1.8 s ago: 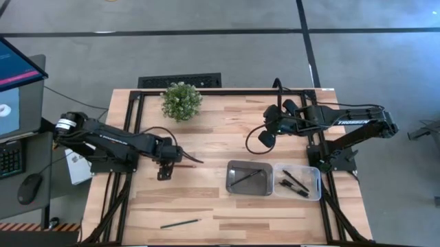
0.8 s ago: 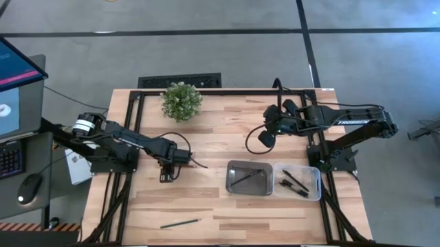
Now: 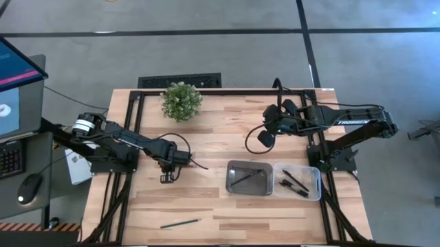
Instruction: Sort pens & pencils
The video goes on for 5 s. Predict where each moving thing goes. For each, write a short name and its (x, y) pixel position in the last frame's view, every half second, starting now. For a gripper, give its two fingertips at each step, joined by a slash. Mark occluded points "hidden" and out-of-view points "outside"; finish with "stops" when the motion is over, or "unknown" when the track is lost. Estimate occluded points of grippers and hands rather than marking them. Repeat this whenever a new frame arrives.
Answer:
red pencil: (178, 165) (178, 165) (187, 157) (206, 142) (214, 128) (219, 124) (219, 125) (219, 125) (220, 126) (220, 126) (227, 136)
robot's left gripper: (172, 165)/(172, 166) (172, 165)/(172, 165) (187, 158)/(187, 158) (204, 141)/(204, 141) (213, 127)/(213, 128) (218, 126)/(218, 126) (218, 126)/(218, 127) (218, 128)/(218, 128) (218, 128)/(218, 128) (218, 128)/(218, 130) (210, 133)/(209, 138)
robot's right gripper: (263, 122)/(266, 119) (263, 122)/(266, 119) (260, 128)/(262, 125) (245, 127)/(248, 123) (235, 129)/(240, 118) (228, 129)/(232, 116) (215, 132)/(218, 118) (214, 129)/(215, 120) (214, 126)/(215, 123) (214, 126)/(215, 123) (219, 132)/(220, 130)

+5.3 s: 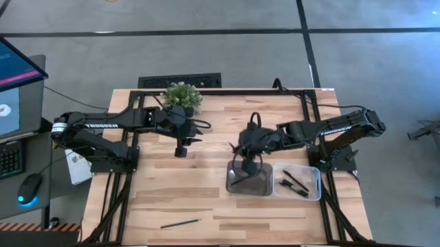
red pencil: (236, 150) (247, 172) (248, 181) (248, 185) stops
robot's left gripper: (203, 134)/(202, 139) (193, 137)/(193, 142) (192, 137)/(192, 142) (192, 137)/(192, 142) (192, 136)/(192, 141) (191, 138)/(191, 143) (182, 167)/(180, 172) (176, 198)/(173, 205) (171, 214)/(169, 224) (169, 212)/(170, 223) (170, 218)/(172, 229)
robot's right gripper: (232, 151)/(233, 149) (243, 177)/(243, 175) (244, 178)/(244, 176) (243, 176)/(244, 173) (242, 178)/(243, 173) (238, 156)/(239, 150) (247, 148)/(247, 141) (240, 143)/(242, 136) stops

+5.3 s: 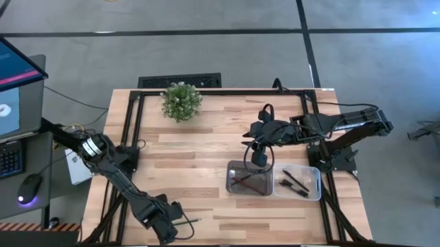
green pencil: (181, 224) (181, 224) (181, 224) (180, 222) (179, 218) (177, 212) (180, 208) (188, 183) (198, 160) (206, 141) (209, 139)
robot's left gripper: (169, 218)/(171, 229) (167, 217)/(169, 228) (168, 216)/(170, 227) (166, 213)/(169, 224) (165, 211)/(166, 215) (168, 209)/(168, 210) (171, 207)/(171, 207) (180, 184)/(180, 184) (187, 152)/(187, 153) (202, 145)/(202, 145) (205, 142)/(205, 143)
robot's right gripper: (242, 143)/(243, 136) (242, 143)/(243, 136) (242, 143)/(243, 136) (242, 143)/(243, 136) (242, 143)/(243, 136) (242, 143)/(243, 136) (242, 143)/(243, 136) (241, 143)/(242, 136) (232, 146)/(234, 133) (219, 144)/(221, 128) (207, 149)/(208, 131)

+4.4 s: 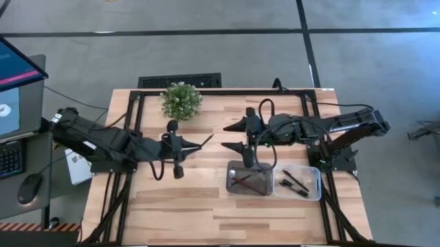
green pencil: (206, 142) (209, 139) (209, 140) (210, 140) (209, 142) (221, 152) (242, 164) (251, 176) (250, 180) stops
robot's left gripper: (200, 146)/(200, 146) (205, 142)/(205, 143) (206, 143)/(206, 144) (206, 144)/(206, 144) (206, 147)/(206, 149) (197, 149)/(197, 154) (182, 148)/(182, 153) stops
robot's right gripper: (222, 144)/(224, 129) (209, 148)/(210, 131) (207, 148)/(207, 130) (207, 142)/(207, 137) (207, 141)/(207, 138) (211, 147)/(211, 144) (235, 162)/(235, 160) (244, 172)/(244, 170) (245, 181)/(246, 179) (245, 178)/(246, 175) (243, 181)/(243, 178)

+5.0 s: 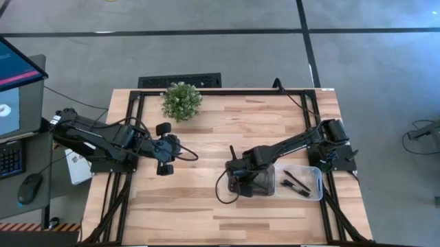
robot's left gripper: (181, 148)/(181, 152) (181, 139)/(182, 144) (165, 124)/(166, 129) (150, 118)/(151, 123) (143, 114)/(144, 119) (147, 112)/(149, 116) (158, 129)/(159, 134) (165, 134)/(165, 138) (169, 135)/(170, 139) (173, 138)/(174, 142) (174, 140)/(174, 144)
robot's right gripper: (243, 181)/(243, 178) (233, 164)/(234, 160) (270, 125)/(270, 120) (289, 119)/(289, 113) (300, 121)/(300, 116) (301, 110)/(302, 106) (298, 118)/(299, 114) (287, 130)/(288, 126) (282, 135)/(283, 131) (278, 138)/(279, 134) (277, 140)/(278, 136)

